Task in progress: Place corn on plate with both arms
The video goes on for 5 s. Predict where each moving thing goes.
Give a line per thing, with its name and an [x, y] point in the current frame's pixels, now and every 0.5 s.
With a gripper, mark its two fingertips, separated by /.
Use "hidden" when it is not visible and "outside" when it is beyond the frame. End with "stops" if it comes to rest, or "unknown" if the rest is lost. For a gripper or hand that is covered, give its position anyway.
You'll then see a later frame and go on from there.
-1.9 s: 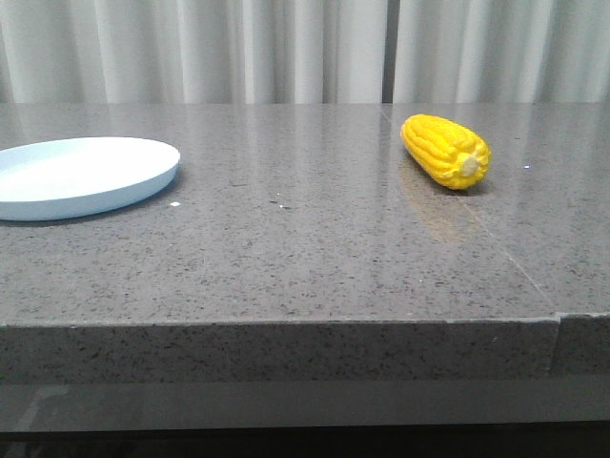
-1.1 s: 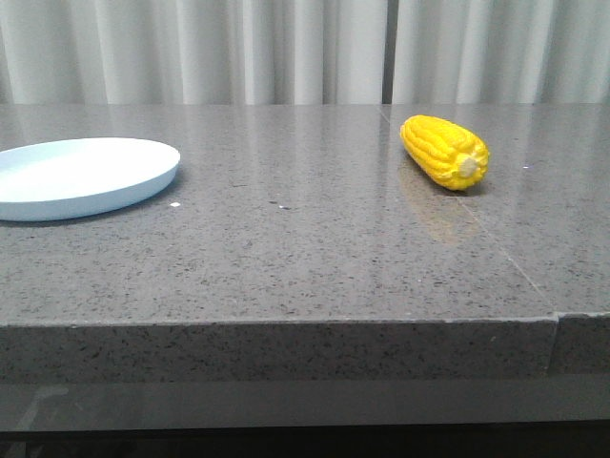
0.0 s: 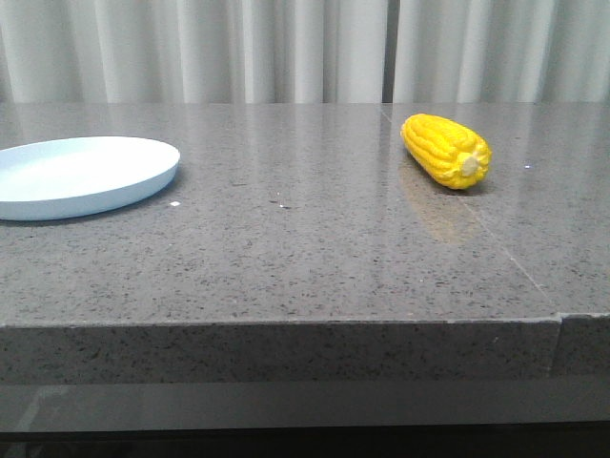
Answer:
light blue plate: [71, 177] [71, 177] [71, 177] [71, 177] [71, 177] [82, 184] [169, 121] [255, 127] [266, 170] [267, 176] [267, 176]
robot's left gripper: outside outside outside outside outside/[6, 167] outside [62, 78]/[63, 77] [172, 120]/[174, 120] [152, 136]/[187, 124] [20, 31]/[22, 32] outside

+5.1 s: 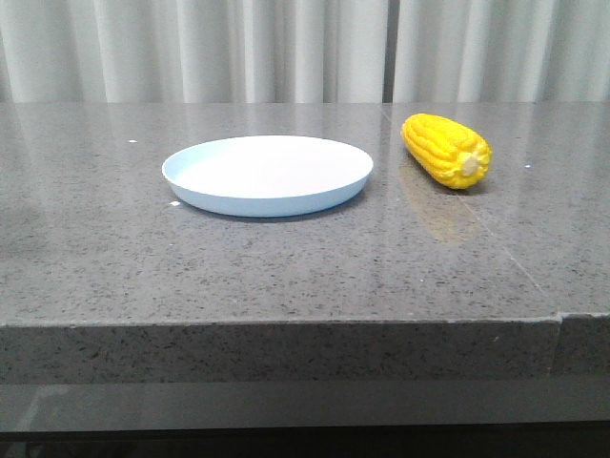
yellow corn cob: [446, 151] [446, 151] [446, 151] [446, 151] [446, 151] [448, 151] [449, 80] [395, 103] [338, 130] [286, 154] [260, 158]
robot's right gripper: outside outside outside outside [439, 71]/[500, 87] [419, 144]/[464, 155] [424, 76]/[464, 88] [278, 86]/[323, 103] [262, 140]/[305, 155] [259, 143]/[312, 161] [274, 58]/[324, 78]

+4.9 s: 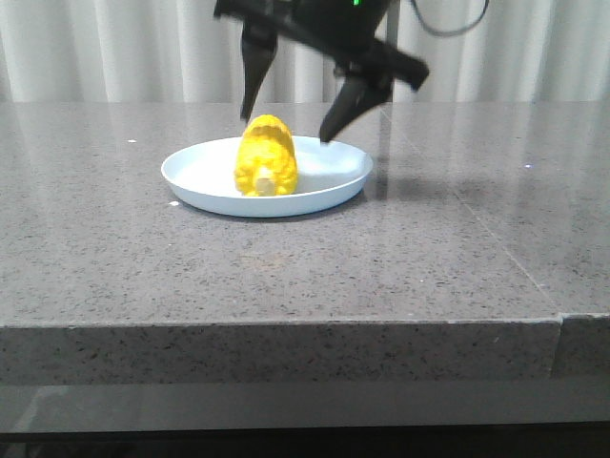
yellow corn cob: [266, 157] [247, 158] [240, 159] stops
robot's right gripper: [256, 104]/[317, 126] [362, 51]/[367, 52] [523, 21]/[523, 21] outside outside outside stops

